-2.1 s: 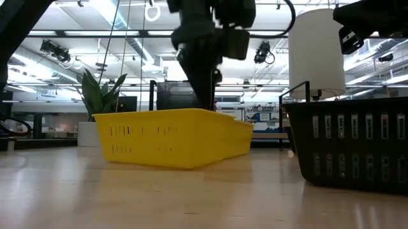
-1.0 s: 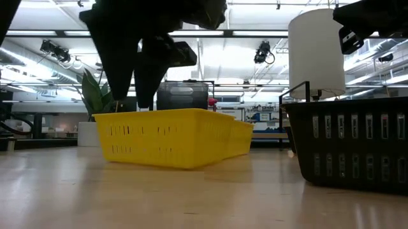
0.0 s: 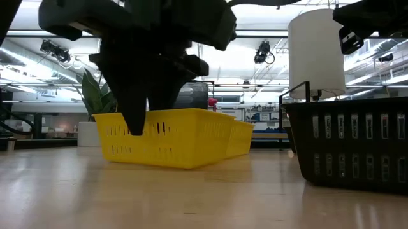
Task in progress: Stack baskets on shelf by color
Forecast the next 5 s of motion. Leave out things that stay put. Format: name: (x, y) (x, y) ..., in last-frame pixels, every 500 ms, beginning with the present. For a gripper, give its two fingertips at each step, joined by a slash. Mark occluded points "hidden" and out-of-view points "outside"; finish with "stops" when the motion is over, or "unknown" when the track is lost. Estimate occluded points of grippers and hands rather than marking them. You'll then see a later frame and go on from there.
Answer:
yellow plastic basket: (164, 137) (165, 137) (185, 113) (206, 89) (221, 72) (217, 83) (213, 95) (222, 100) (239, 101) (239, 132) (239, 132)
yellow plastic basket: (212, 138) (212, 138) (212, 138) (212, 138) (212, 138) (212, 138) (213, 138) (219, 138) (230, 139) (239, 139) (239, 139)
robot's left gripper: (163, 133)/(142, 134) (154, 133)/(150, 133) (134, 98)/(132, 97) (206, 44)/(205, 43) (195, 74)/(193, 74) (196, 85)/(195, 85) (195, 87)/(194, 87) (195, 86)/(194, 86) (211, 93)/(210, 93) (216, 99)/(201, 100) (222, 85)/(205, 79)

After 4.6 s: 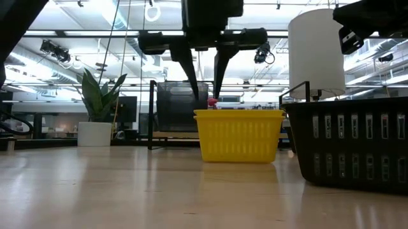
robot's left gripper: (218, 99)/(200, 100) (230, 82)/(218, 75) (257, 81)/(257, 74) outside outside outside outside (379, 88)/(404, 88) (382, 37)/(404, 27) outside outside

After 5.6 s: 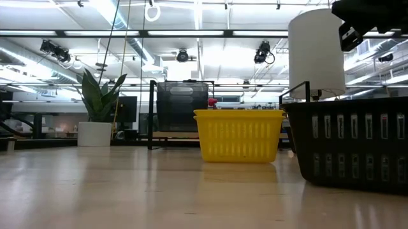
robot's right gripper: (333, 7)/(331, 9) outside outside (293, 12)/(293, 14) (304, 71)/(304, 72) (329, 94)/(330, 95) (334, 80)/(334, 83) outside outside outside outside

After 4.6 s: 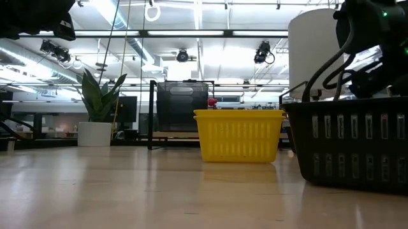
black plastic basket: hidden hidden hidden (367, 99) (351, 106) (335, 114) hidden hidden hidden hidden hidden
robot's right gripper: outside outside outside (345, 93)/(345, 93) (323, 97)/(324, 97) (326, 106)/(327, 106) (346, 111)/(347, 112) (349, 84)/(352, 87) (329, 85)/(330, 91) (325, 98)/(323, 103) (331, 118)/(327, 120)

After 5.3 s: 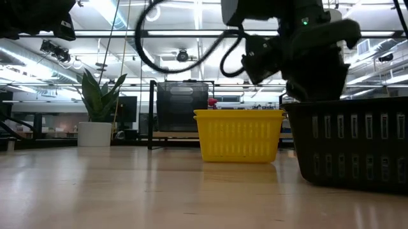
black plastic basket: (360, 144) (367, 144) (372, 97) (367, 56) (361, 71) (368, 94) (370, 119) (369, 128) (367, 132) (324, 132) (321, 133)
black plastic basket: hidden hidden (356, 141) (356, 141) (356, 141) (359, 142) (367, 142) (368, 142) (367, 142) (324, 141) (321, 141)
black plastic basket: hidden hidden (356, 137) (356, 137) (356, 137) (359, 137) (367, 137) (368, 137) (367, 137) (324, 136) (321, 136)
robot's right gripper: (325, 135)/(321, 137) (335, 146)/(333, 146) (338, 99)/(337, 99) (318, 51)/(318, 51) (312, 59)/(312, 59) (318, 88)/(317, 88) (329, 106)/(318, 107) (332, 102)/(313, 103) (320, 119)/(302, 118) (278, 122)/(268, 116) (273, 95)/(267, 94)

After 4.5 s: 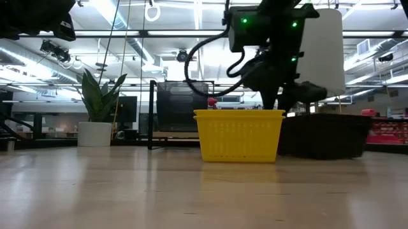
black plastic basket: (324, 132) (321, 133) (319, 133) (319, 133) (316, 129) (301, 106) (273, 78) (238, 105) (228, 113) (227, 115) (225, 117)
black plastic basket: (324, 141) (321, 141) (319, 141) (319, 141) (316, 137) (301, 114) (272, 86) (237, 112) hidden hidden hidden
black plastic basket: (324, 136) (321, 136) (319, 137) (319, 137) (316, 133) (301, 110) (272, 82) (237, 108) (228, 116) (227, 118) (225, 120)
robot's right gripper: (278, 122)/(268, 116) (273, 95)/(267, 94) (324, 105)/(315, 107) (334, 135)/(322, 134) (334, 139)/(333, 139) (327, 114)/(326, 114) (279, 79)/(278, 79) (238, 106)/(238, 105) (225, 114)/(225, 113) (220, 114)/(220, 113) (221, 114)/(220, 112)

